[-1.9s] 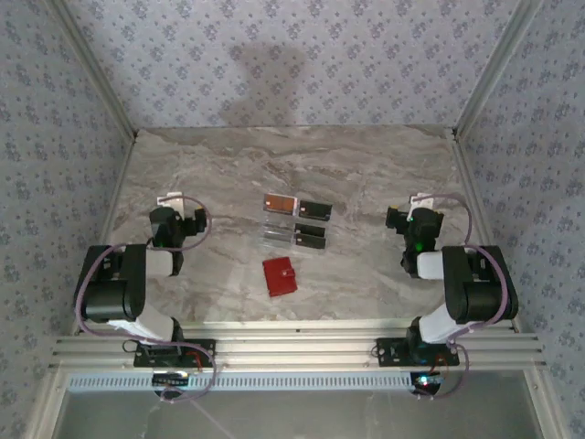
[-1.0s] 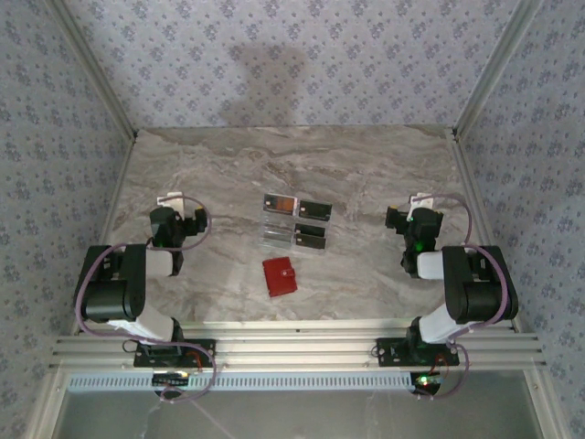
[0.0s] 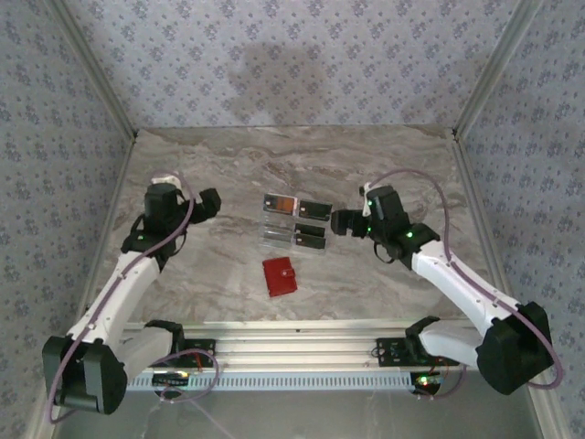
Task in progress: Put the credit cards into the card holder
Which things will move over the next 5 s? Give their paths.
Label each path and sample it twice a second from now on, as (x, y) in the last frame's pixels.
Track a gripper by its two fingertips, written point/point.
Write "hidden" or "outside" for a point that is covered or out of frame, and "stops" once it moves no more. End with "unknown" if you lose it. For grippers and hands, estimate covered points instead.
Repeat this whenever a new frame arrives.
clear acrylic stand with black cards: (295, 222) (295, 222) (295, 222) (301, 221) (318, 216) (334, 211) stops
robot's left gripper: (182, 204)/(212, 194) (231, 213)/(259, 207) (251, 207)/(279, 202) (268, 208)/(295, 205) (284, 204)/(312, 202) (301, 199)/(328, 197) (282, 188)/(310, 184) (214, 212)/(243, 201) (190, 248)/(218, 233) stops
robot's right gripper: (337, 218)/(368, 217) (321, 250)/(352, 248) (328, 245)/(359, 247) (334, 237)/(364, 243) (353, 229)/(382, 240) (368, 225)/(396, 239) (361, 225)/(388, 236) (291, 265)/(318, 256) (280, 274)/(299, 264) (278, 275)/(296, 266) (283, 271)/(290, 268)

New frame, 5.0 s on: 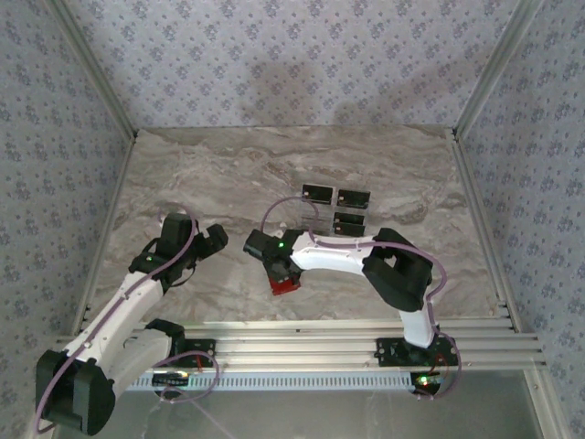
red card holder wallet: (282, 275) (282, 274) (277, 262) (275, 260) (275, 258) (278, 257) (284, 259) (280, 257) stops
robot's left gripper: (192, 250)/(219, 234) (196, 251)/(223, 236) (222, 249)/(247, 236) (245, 247)/(264, 237) (260, 245)/(266, 242) (262, 234)/(262, 234) (245, 241)/(264, 235) (245, 243)/(265, 238) (246, 244)/(267, 239) (252, 242)/(273, 237) (256, 242)/(277, 237)
robot's right gripper: (283, 271)/(290, 268) (287, 268)/(288, 268) (283, 256)/(284, 256) (281, 254)/(282, 254) (281, 252)/(282, 252) (303, 249)/(303, 249) (294, 252)/(294, 252) (286, 248)/(287, 247) stops

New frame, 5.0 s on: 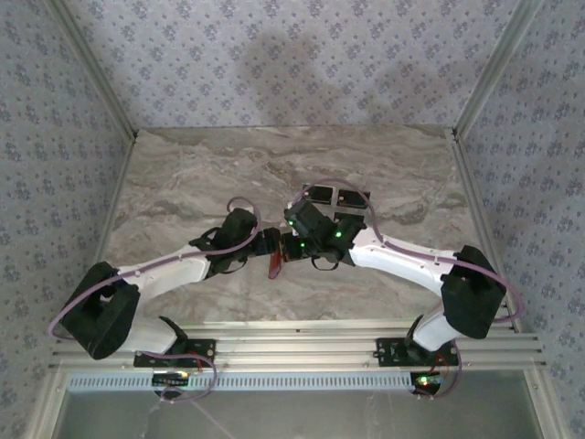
red card holder wallet: (277, 256) (286, 257) (292, 263) (285, 265) (276, 265) (275, 267) (275, 267) (277, 267) (288, 264) (300, 263) (303, 261)
robot's left gripper: (256, 242)/(277, 237) (253, 246)/(274, 241) (245, 253)/(266, 249) (244, 253)/(267, 248) (244, 248)/(267, 243) (226, 251)/(251, 243) (195, 247)/(218, 233) (198, 252)/(221, 238) (204, 251)/(227, 238) (228, 257)/(252, 248) (247, 253)/(270, 247)
robot's right gripper: (285, 247)/(285, 247) (292, 245)/(292, 245) (317, 260)/(318, 260) (313, 264)/(328, 264) (289, 260)/(296, 259) (264, 265)/(285, 259) (251, 269)/(275, 256) (262, 267)/(276, 259) (276, 256)/(280, 255) (306, 258)/(308, 258) (304, 248)/(305, 249)

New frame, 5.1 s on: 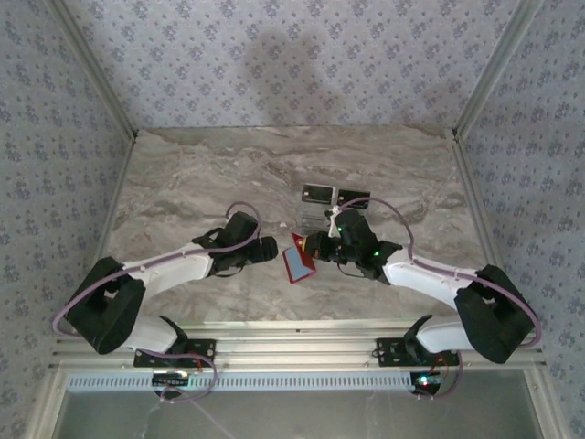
red card holder wallet: (300, 260) (303, 262) (310, 262) (315, 262) (317, 260) (318, 254) (319, 253) (320, 253) (317, 257) (314, 260) (313, 262)
robot's left gripper: (249, 254)/(272, 248) (255, 250)/(276, 244) (273, 251)/(296, 250) (290, 246)/(313, 247) (296, 244)/(319, 245) (297, 244)/(320, 246) (299, 243)/(322, 245) (300, 243)/(323, 244) (289, 241)/(313, 242) (254, 251)/(279, 250) (264, 257)/(287, 255)
robot's right gripper: (304, 245)/(304, 245) (311, 249)/(312, 249) (321, 250)/(322, 250) (326, 251)/(342, 257) (326, 275)/(350, 277) (328, 266)/(344, 267) (322, 266)/(346, 267) (334, 261)/(343, 261) (333, 264)/(334, 264) (316, 270)/(317, 270) (329, 275)/(330, 275)

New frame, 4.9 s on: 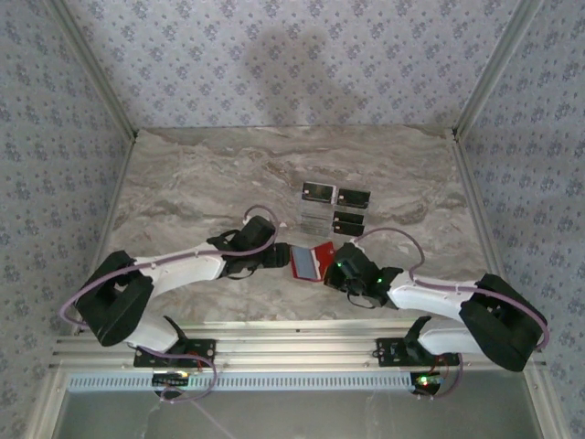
red card holder wallet: (313, 262) (316, 262) (318, 262) (318, 262) (318, 262) (315, 261) (306, 261) (298, 260) (295, 260) stops
robot's left gripper: (261, 256)/(284, 254) (269, 256)/(291, 253) (274, 249)/(295, 246) (280, 246)/(296, 244) (286, 247)/(297, 245) (292, 248)/(293, 248) (294, 247)/(294, 247) (279, 242)/(279, 242) (279, 238)/(279, 238) (285, 241)/(285, 241) (271, 250)/(271, 250)
robot's right gripper: (328, 275)/(329, 275) (330, 275)/(331, 275) (331, 275)/(332, 275) (332, 276)/(333, 276) (332, 275)/(333, 276) (333, 275)/(333, 276) (326, 272)/(336, 277) (333, 267)/(347, 273) (314, 264)/(316, 265) (316, 264)/(319, 265) (309, 258)/(317, 260)

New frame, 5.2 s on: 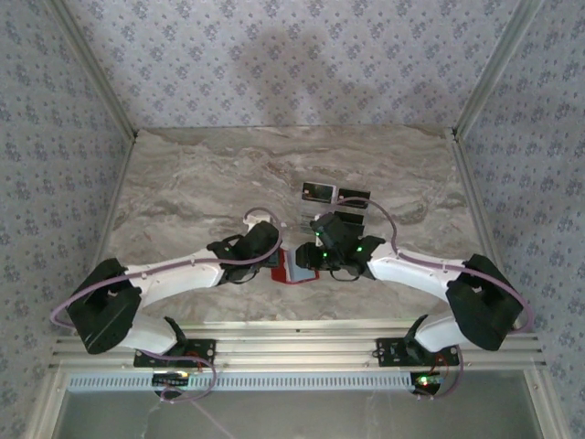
red card holder wallet: (294, 264) (292, 265) (291, 265) (289, 265) (281, 266) stops
robot's left gripper: (271, 249)/(271, 249) (269, 249)/(269, 249) (253, 253)/(265, 252) (253, 258)/(259, 258) (253, 258)/(260, 258) (240, 252)/(258, 251) (238, 259)/(254, 257) (239, 260)/(254, 258) stops
robot's right gripper: (299, 258)/(308, 259) (297, 264)/(310, 264) (294, 264)/(307, 265) (283, 263)/(299, 264) (272, 264)/(287, 265) (270, 264)/(285, 265) (273, 253)/(293, 253) (277, 263)/(298, 261) (270, 262)/(290, 262) (265, 260)/(284, 261) (273, 257)/(293, 257)

